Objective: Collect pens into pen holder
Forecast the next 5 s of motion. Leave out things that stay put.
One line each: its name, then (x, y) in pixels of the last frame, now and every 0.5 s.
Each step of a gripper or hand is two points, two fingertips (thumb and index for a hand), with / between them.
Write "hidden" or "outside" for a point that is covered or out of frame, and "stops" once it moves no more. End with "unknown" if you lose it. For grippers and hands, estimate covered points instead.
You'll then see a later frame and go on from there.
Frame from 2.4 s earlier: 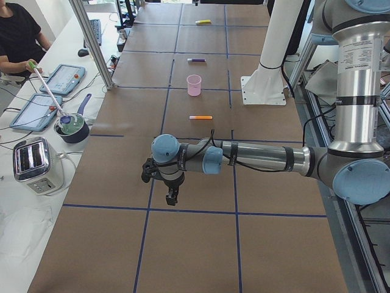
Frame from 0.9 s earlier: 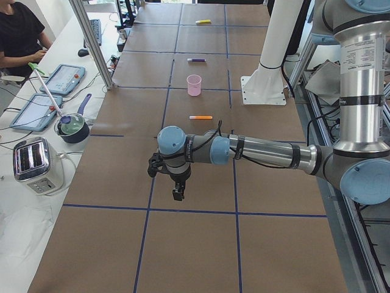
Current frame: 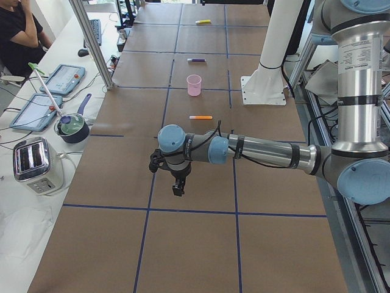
green pen: hidden hidden (187, 156) (187, 156) (187, 156) (188, 157) (188, 127) (189, 98) (188, 75) (189, 66) (192, 74)
human hand on the left: (22, 1)/(24, 0) (21, 1)/(23, 0) (26, 9)/(28, 9) (46, 36)/(50, 40) (43, 51)/(47, 55) (37, 64)/(42, 69) stops
robot's left gripper: (182, 194)/(187, 174) (185, 179)/(188, 161) (187, 166)/(186, 151) (182, 165)/(180, 152) (182, 162)/(181, 154) (182, 159)/(181, 157) (181, 138)/(181, 135) (184, 88)/(184, 86) (182, 61)/(183, 59) (185, 64)/(186, 62) (185, 68)/(186, 66)

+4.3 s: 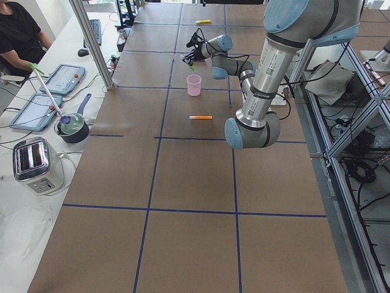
green pen: (188, 63) (191, 70) (193, 78) (194, 84) stops
yellow pen: (203, 22) (203, 22) (203, 22) (203, 22) (203, 22) (203, 22) (203, 22) (203, 22) (202, 22) (198, 20) (194, 19)
robot's left gripper: (184, 61)/(185, 59) (186, 66)/(187, 64) (185, 69)/(188, 62) (186, 64)/(191, 57) (184, 74)/(189, 66) (185, 76)/(191, 67) (185, 76)/(191, 67) (185, 76)/(191, 68) (185, 76)/(191, 67) (186, 74)/(191, 66) (186, 73)/(192, 64)
robot's right gripper: (203, 7)/(201, 3) (203, 7)/(201, 3) (203, 7)/(201, 3) (203, 9)/(201, 5) (200, 18)/(198, 14) (200, 21)/(199, 17) (201, 22)/(199, 19) (201, 23)/(200, 20) (201, 23)/(201, 22) (196, 21)/(195, 20) (190, 14)/(189, 14)

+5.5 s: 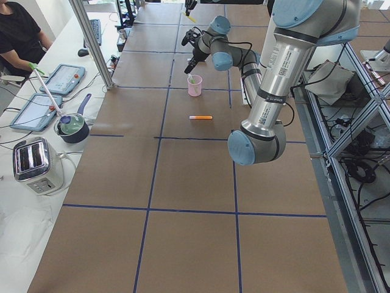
yellow pen: (190, 18) hidden hidden (193, 62) (193, 69) (194, 83) hidden hidden hidden hidden hidden
robot's left gripper: (186, 73)/(192, 64) (186, 73)/(192, 64) (186, 73)/(192, 64) (186, 73)/(192, 64) (186, 74)/(192, 64) (186, 74)/(192, 65) (186, 85)/(192, 76) (194, 106)/(198, 97) (195, 114)/(197, 106) (195, 117)/(196, 109) (193, 120)/(194, 112)
robot's right gripper: (187, 15)/(186, 15) (187, 24)/(186, 24) (194, 42)/(193, 41) (193, 57)/(192, 56) (192, 63)/(191, 63) (194, 65)/(192, 63) (195, 61)/(189, 57) (188, 59)/(184, 55) (181, 51)/(178, 47) (182, 47)/(178, 44) (183, 46)/(179, 44)

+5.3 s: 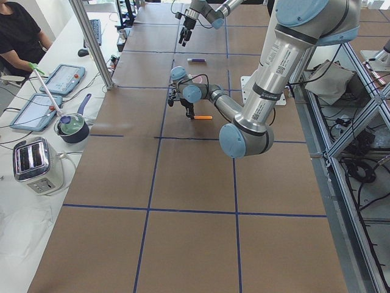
orange pen: (200, 117) (199, 107) (196, 92) (194, 79) (191, 70) (189, 63) (191, 69) (193, 75) (194, 81) (194, 84) hidden
robot's left gripper: (193, 120)/(193, 114) (193, 119)/(194, 117) (191, 104)/(191, 102) (185, 72)/(186, 70) (184, 55)/(185, 52) (183, 62)/(184, 60) (184, 69)/(185, 67) (186, 69)/(188, 65) (187, 69)/(191, 61) (185, 77)/(189, 69) (187, 98)/(191, 91)
robot's right gripper: (183, 46)/(179, 44) (182, 46)/(179, 44) (182, 46)/(179, 43) (181, 45)/(178, 42) (181, 44)/(178, 42) (181, 45)/(178, 42) (181, 45)/(178, 42) (181, 45)/(178, 42) (182, 46)/(179, 43) (185, 52)/(184, 47) (192, 58)/(191, 51)

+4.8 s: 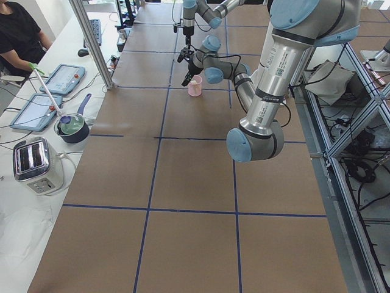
robot's left gripper: (184, 88)/(188, 81) (191, 109)/(194, 102) (193, 117)/(197, 110) (194, 118)/(198, 111) (194, 118)/(198, 111) (194, 118)/(198, 111) (194, 118)/(198, 111) (195, 117)/(199, 110) stops
robot's right gripper: (189, 55)/(189, 49) (192, 60)/(192, 53) (192, 62)/(192, 55) (193, 63)/(193, 57) (195, 63)/(194, 59) (194, 61)/(194, 59) (193, 59)/(193, 58) (193, 55)/(193, 54) (196, 57)/(196, 56) (197, 57)/(196, 56) (194, 63)/(193, 62)

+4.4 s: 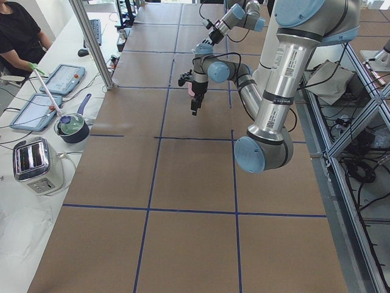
robot's left gripper: (195, 115)/(199, 108) (194, 114)/(199, 108) (194, 114)/(199, 107) (194, 114)/(199, 107) (192, 116)/(198, 110) (186, 126)/(194, 117) (179, 144)/(187, 131) (181, 164)/(187, 146) (182, 186)/(187, 166) (185, 190)/(189, 170) (186, 191)/(191, 171)
robot's right gripper: (197, 57)/(196, 56) (194, 62)/(193, 61) (193, 65)/(193, 64) (194, 67)/(192, 63) (195, 65)/(192, 60) (188, 56)/(186, 52) (185, 33)/(183, 29) (188, 12)/(186, 7) outside outside (202, 0)/outside

